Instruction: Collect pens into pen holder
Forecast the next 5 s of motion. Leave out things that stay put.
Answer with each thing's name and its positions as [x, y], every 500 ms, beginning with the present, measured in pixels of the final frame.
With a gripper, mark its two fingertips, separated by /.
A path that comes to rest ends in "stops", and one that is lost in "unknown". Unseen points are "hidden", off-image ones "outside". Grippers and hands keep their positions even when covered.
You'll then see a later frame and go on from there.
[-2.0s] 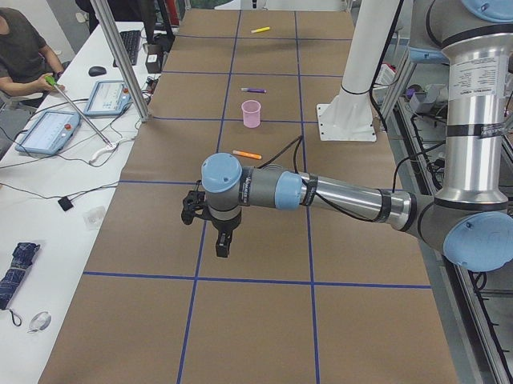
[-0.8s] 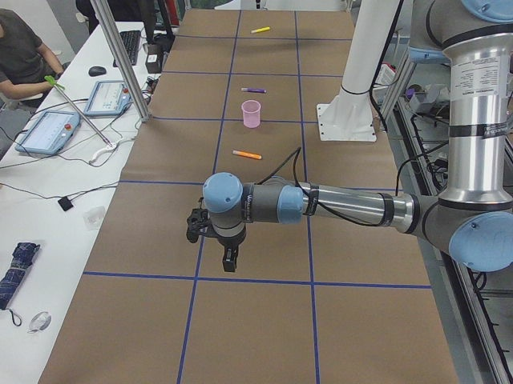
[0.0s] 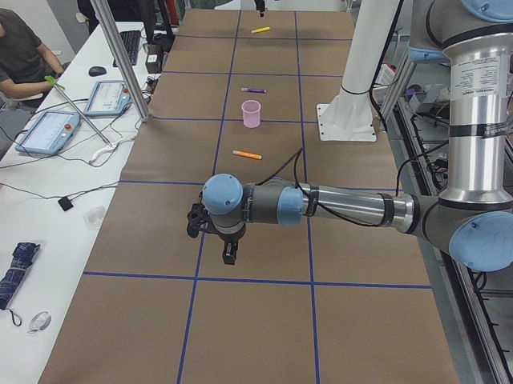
yellow pen: [261, 30] [261, 30] [261, 30] [261, 30] [261, 30] [261, 30] [261, 30] [260, 30] [258, 31] [249, 37] [239, 42]
robot's left gripper: [233, 258]/[237, 229] [232, 258]/[237, 230] [232, 259]/[237, 230] [233, 260]/[238, 231] [233, 260]/[237, 231] [233, 259]/[237, 231] [233, 260]/[237, 231] [233, 259]/[237, 231] [232, 259]/[237, 230] [230, 253]/[236, 225] [226, 238]/[236, 212]
robot's right gripper: [262, 18]/[258, 11] [261, 24]/[257, 18] [261, 30]/[257, 24] [260, 32]/[255, 26] [259, 33]/[256, 27] [260, 33]/[256, 28] [260, 34]/[257, 29] [260, 34]/[258, 30] [257, 33]/[256, 32] [245, 31]/[245, 30] [236, 37]/[236, 36]

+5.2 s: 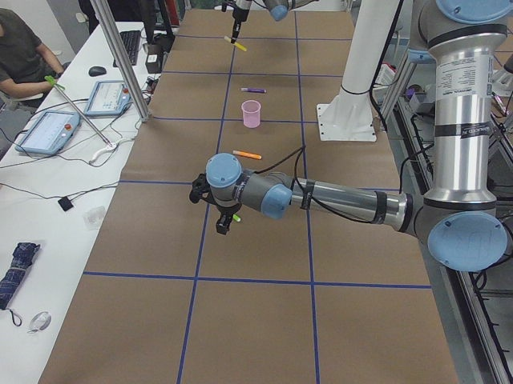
yellow pen: [236, 44] [236, 65] [241, 78] [246, 90] [249, 105] [251, 113] stops
robot's left gripper: [226, 229]/[236, 205] [222, 215]/[234, 194] [220, 211]/[232, 192] [219, 210]/[231, 191] [219, 208]/[231, 190] [223, 207]/[237, 190] [227, 211]/[241, 197] [220, 209]/[235, 196] [215, 210]/[229, 199] [217, 211]/[228, 203] [219, 212]/[229, 204]
robot's right gripper: [233, 45]/[233, 43] [233, 66]/[233, 65] [240, 80]/[240, 79] [244, 88]/[244, 87] [244, 90]/[244, 88] [247, 88]/[248, 83] [245, 75]/[246, 71] [243, 61]/[243, 58] [244, 49]/[244, 46] [243, 39]/[244, 35] [243, 36]/[243, 31]

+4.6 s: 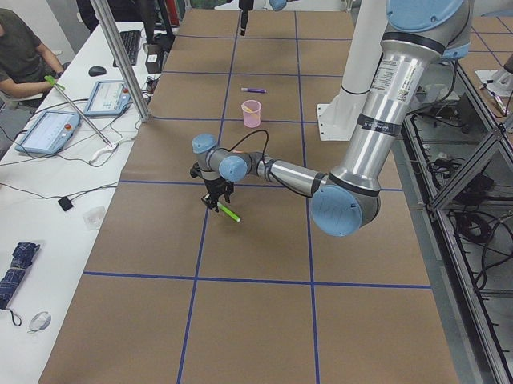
green pen: [228, 211] [228, 211] [228, 211] [227, 197] [223, 167] [227, 140] [238, 116] [248, 92] [250, 102] [252, 110] hidden
robot's left gripper: [218, 211]/[228, 203] [219, 212]/[228, 205] [220, 212]/[228, 206] [223, 210]/[226, 207] [214, 179]/[217, 177] [222, 123]/[225, 121] [240, 91]/[243, 90] [245, 88]/[247, 87] [241, 89]/[249, 85] [236, 94]/[248, 88] [227, 133]/[239, 125]
robot's right gripper: [243, 37]/[244, 33] [243, 36]/[244, 31] [243, 36]/[243, 31] [242, 36]/[243, 31] [239, 30]/[241, 26] [236, 29]/[238, 26] [235, 31]/[237, 27] [235, 33]/[237, 29] [236, 36]/[238, 31] [241, 51]/[242, 45] [250, 75]/[252, 69]

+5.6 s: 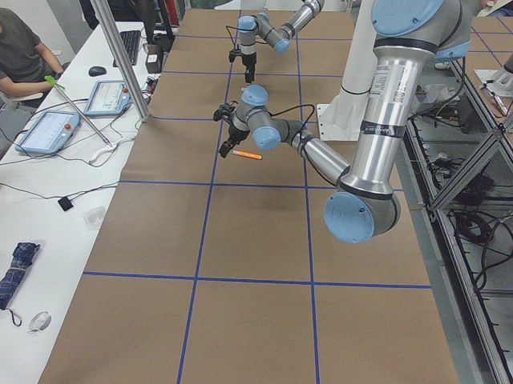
purple pen: [253, 90] [253, 90] [253, 90] [253, 90] [251, 88] [247, 84] [245, 81] [247, 89] [248, 94] hidden hidden
robot's right gripper: [251, 89]/[253, 82] [247, 93]/[249, 87] [248, 94]/[250, 88] [249, 93]/[250, 91] [246, 90]/[247, 88] [238, 79]/[239, 78] [241, 81]/[242, 80] [246, 90]/[246, 88] [244, 94]/[244, 92] [245, 96]/[245, 91] [248, 89]/[246, 80]

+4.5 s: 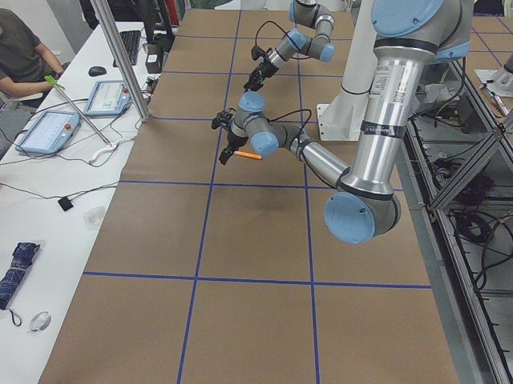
orange pen: [247, 154] [247, 154] [247, 154] [247, 154] [247, 154] [247, 154] [247, 154] [246, 145] [244, 128] [243, 110] [243, 99]
robot's left gripper: [223, 164]/[235, 151] [221, 164]/[233, 152] [221, 158]/[232, 146] [230, 154]/[239, 142] [239, 156]/[247, 143] [239, 157]/[247, 144] [240, 159]/[247, 148] [242, 158]/[246, 152] [242, 149]/[244, 146] [234, 116]/[236, 113] [242, 96]/[244, 94]
robot's right gripper: [245, 96]/[245, 91] [248, 90]/[246, 80] [239, 76]/[240, 67] [238, 61]/[239, 52] [240, 49]/[240, 40] [239, 44]/[239, 36] stops

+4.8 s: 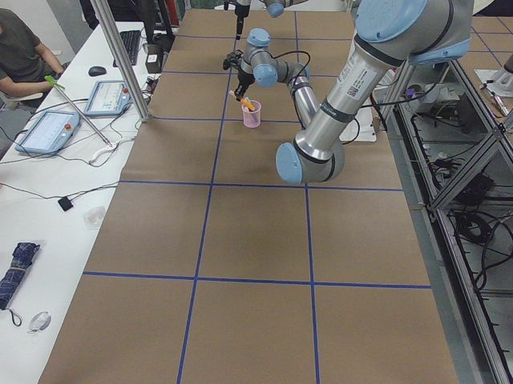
orange pen: [242, 101] [244, 97] [246, 93] [251, 109] stops
robot's left gripper: [238, 101]/[240, 99] [244, 94]/[246, 92] [243, 94]/[245, 91] [240, 97]/[245, 91] [234, 100]/[242, 88] [215, 127]/[223, 112] [198, 194]/[210, 176] [193, 240]/[201, 215] [189, 261]/[197, 233] [221, 273]/[227, 244] [229, 265]/[234, 237]
robot's right gripper: [238, 41]/[238, 33] [238, 41]/[238, 33] [238, 41]/[238, 33] [238, 41]/[238, 33] [238, 41]/[238, 33] [236, 34]/[236, 26] [234, 17]/[235, 11] [238, 16]/[238, 10] [237, 14]/[237, 8] [245, 12]/[245, 6] [249, 12]/[248, 5]

